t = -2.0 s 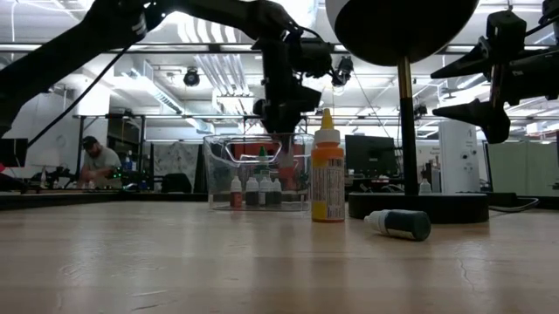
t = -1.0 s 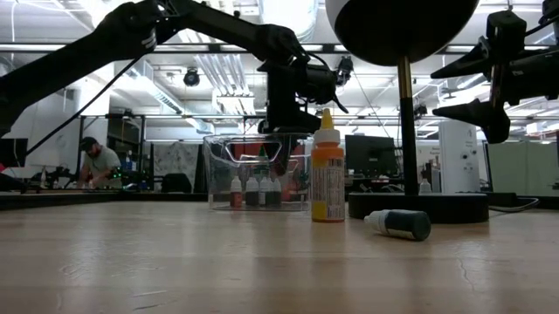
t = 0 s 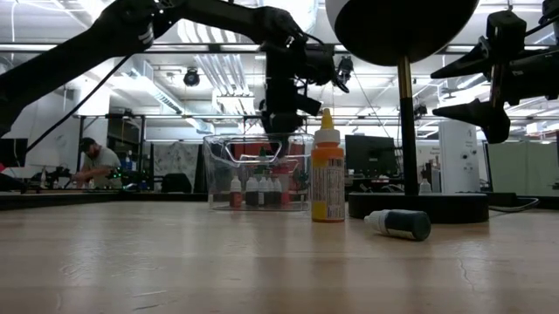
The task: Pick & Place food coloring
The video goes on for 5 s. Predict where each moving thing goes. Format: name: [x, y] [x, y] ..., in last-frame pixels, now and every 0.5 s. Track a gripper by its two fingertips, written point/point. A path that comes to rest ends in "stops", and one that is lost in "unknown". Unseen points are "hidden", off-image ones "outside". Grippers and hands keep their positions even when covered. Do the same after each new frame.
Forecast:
robot's left gripper: [274, 149]/[277, 155] [261, 116]/[267, 118] [247, 106]/[255, 102] [185, 102]/[193, 90] [191, 87]/[199, 71] [189, 91]/[199, 74] [192, 92]/[202, 78] [168, 98]/[171, 76] [153, 112]/[154, 91] [150, 112]/[149, 90] [184, 60]/[184, 33]

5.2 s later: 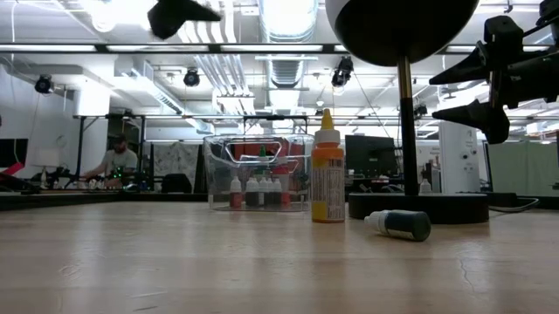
orange food coloring bottle: [328, 171] [328, 171] [328, 171] [328, 171] [328, 171] [328, 171] [328, 171] [329, 171] [325, 168] [298, 134] [272, 96]
robot's left gripper: [221, 17]/outside [244, 23]/[259, 1] [254, 57]/[279, 35] [277, 105]/[310, 86] [296, 117]/[330, 103] [310, 131]/[344, 121] [320, 139]/[354, 131] [320, 139]/[351, 132] [328, 138]/[341, 135] [299, 104]/[311, 99] [267, 59]/[276, 54]

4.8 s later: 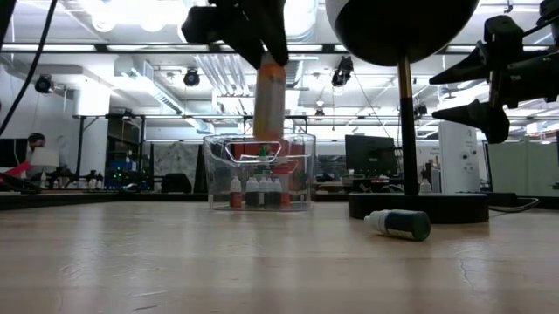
orange food coloring bottle: [270, 91] [275, 104] [283, 125] [291, 149] [295, 166] [298, 175] stops
robot's left gripper: [271, 70]/[280, 64] [270, 73]/[277, 70] [288, 106]/[292, 105] [297, 130]/[301, 129] [303, 148]/[307, 149] [301, 159]/[308, 160] [300, 140]/[309, 139] [271, 110]/[285, 103] [234, 91]/[251, 82] [218, 102]/[244, 95] [255, 118]/[291, 107]

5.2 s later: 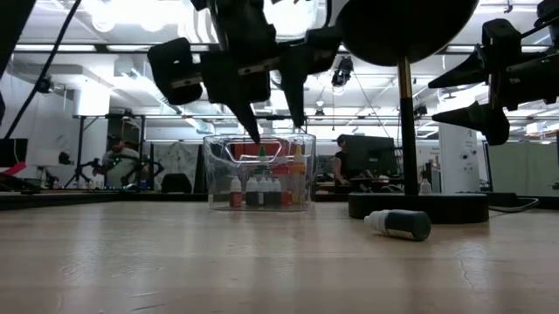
robot's left gripper: [259, 131]/[294, 122] [272, 137]/[317, 128] [309, 172]/[350, 158] [321, 190]/[353, 177] [324, 194]/[352, 182] [329, 194]/[354, 181] [340, 208]/[368, 194] [378, 223]/[406, 207] [360, 233]/[395, 215] [357, 237]/[392, 217] [337, 232]/[375, 216]

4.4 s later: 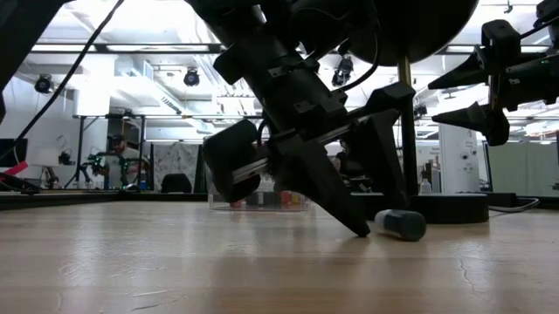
small dark bottle with white cap: [400, 224] [400, 224] [399, 224] [400, 224] [401, 224] [401, 224] [400, 224] [399, 225] [405, 225] [408, 226] [369, 221]
robot's left gripper: [357, 238]/[391, 218] [344, 235]/[381, 218] [343, 216]/[379, 201] [370, 229]/[409, 215] [367, 237]/[398, 226] [362, 247]/[391, 237] [353, 261]/[381, 249] [350, 277]/[364, 272] [360, 285]/[370, 281] [369, 264]/[375, 262] [360, 224]/[366, 222]

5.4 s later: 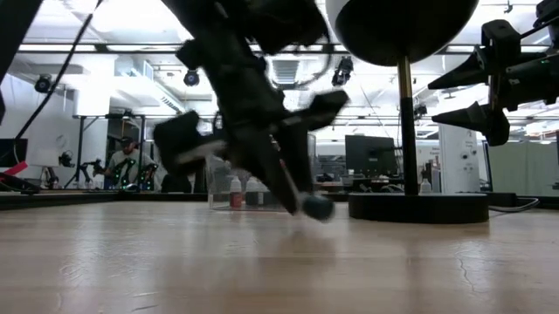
small dark bottle with white cap: [314, 206] [264, 147] [282, 80] [279, 105] [283, 134] [287, 162] [288, 183] [287, 189] [288, 192] stops
robot's left gripper: [300, 199]/[305, 197] [262, 140]/[267, 136] [282, 77]/[285, 73] [282, 98]/[283, 96] [296, 146]/[298, 145] [294, 166]/[296, 165] [287, 175]/[289, 175] [287, 177]/[289, 176] [287, 177]/[292, 177] [289, 160]/[294, 158] [262, 123]/[270, 118]

